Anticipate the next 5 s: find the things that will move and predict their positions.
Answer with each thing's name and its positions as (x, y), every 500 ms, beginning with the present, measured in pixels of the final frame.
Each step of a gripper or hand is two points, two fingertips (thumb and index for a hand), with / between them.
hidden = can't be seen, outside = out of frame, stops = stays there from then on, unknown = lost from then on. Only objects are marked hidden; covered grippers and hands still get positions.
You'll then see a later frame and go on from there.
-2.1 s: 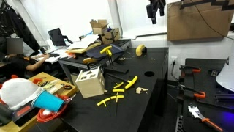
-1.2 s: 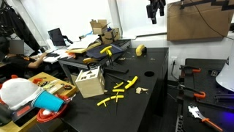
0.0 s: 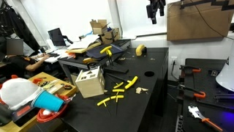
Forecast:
human hand on the right: (48, 55)/(50, 55) (48, 55)/(50, 55) (48, 55)/(50, 55) (54, 54)/(57, 53) (56, 54)/(59, 54) (56, 54)/(59, 54) (56, 54)/(59, 54) (56, 54)/(59, 54) outside outside outside
gripper: (161, 16)/(154, 24) (161, 16)/(154, 24) (157, 21)/(151, 27) (143, 36)/(137, 40) (131, 50)/(126, 54) (123, 63)/(120, 68) (118, 72)/(117, 77) (117, 77)/(118, 82) (117, 82)/(118, 87) (119, 85)/(119, 90) (120, 84)/(121, 90)

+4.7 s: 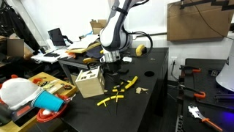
yellow T-handle hex key: (117, 84) (117, 84) (117, 84) (117, 84) (116, 83) (115, 83) (115, 83) (113, 80) (113, 71) (111, 63) (102, 59)
gripper: (119, 85)/(120, 90) (120, 83)/(123, 88) (121, 79)/(125, 84) (117, 76)/(120, 82) (116, 79)/(120, 85) (118, 82)/(120, 87) (117, 83)/(118, 85) (115, 83)/(116, 84) (117, 71)/(118, 73) (116, 64)/(116, 65) (109, 58)/(109, 59)

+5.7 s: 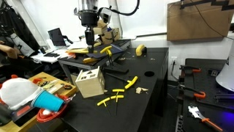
yellow T-handle hex key: (90, 52) (80, 49) (78, 48) (74, 48) (71, 47) (69, 47) (72, 51) (74, 53) (76, 52) (76, 52) (78, 56)
gripper: (92, 53)/(91, 53) (83, 50)/(81, 49) (80, 48)/(77, 47) (76, 48)/(72, 46) (68, 45)/(64, 42) (68, 46)/(64, 43) (68, 50)/(65, 46) (72, 49)/(69, 45) (72, 48)/(70, 44) (72, 48)/(69, 44) (74, 52)/(72, 48)

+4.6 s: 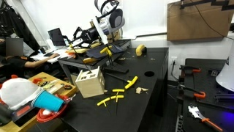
yellow T-handle hex key: (76, 52) (79, 57) (81, 62) (84, 66) (83, 69) (80, 71) stops
human hand on the right: (56, 55)/(59, 54) (56, 55)/(59, 54) (56, 55)/(59, 54) (56, 55)/(59, 54) (56, 55)/(59, 54) (56, 55)/(59, 54) (56, 55)/(59, 54) (54, 55)/(57, 54) (50, 55)/(53, 54) (48, 54)/(50, 54) (46, 54)/(48, 53)
gripper: (72, 48)/(70, 45) (75, 53)/(73, 49) (79, 60)/(76, 57) (82, 65)/(79, 62) (84, 68)/(78, 61) (87, 70)/(78, 60) (91, 72)/(79, 63) (93, 67)/(80, 63) (95, 61)/(82, 62) (94, 55)/(82, 60) (89, 58)/(79, 66)

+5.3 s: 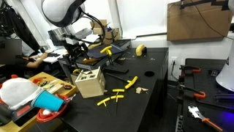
yellow T-handle hex key: (80, 72) (80, 72) (80, 72) (80, 72) (80, 72) (80, 72) (80, 72) (80, 71) (79, 70) (79, 68) (78, 65)
gripper: (87, 60)/(78, 68) (84, 61)/(75, 70) (82, 63)/(75, 72) (82, 64)/(77, 73) (80, 64)/(75, 74) (77, 68)/(73, 78) (76, 71)/(74, 78) (74, 72)/(74, 74) (74, 71)/(74, 73) (75, 67)/(74, 69) (73, 64)/(72, 65)

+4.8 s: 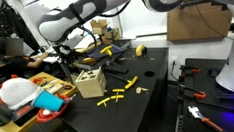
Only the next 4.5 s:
yellow T-handle hex key: (79, 66) (78, 62) (77, 56) (79, 49) (88, 43) (98, 40) (106, 42) (114, 44) (115, 47) (115, 48)
human hand on the right: (46, 54)/(49, 53) (46, 54)/(49, 53) (52, 54)/(54, 53) (56, 55)/(59, 54) stops
gripper: (74, 65)/(73, 67) (72, 60)/(70, 62) (73, 52)/(71, 53) (75, 43)/(73, 44) (85, 37)/(83, 38) (95, 34)/(93, 35) (105, 36)/(103, 37) (113, 41)/(112, 41) (116, 43)/(115, 44) (117, 42)/(115, 42)

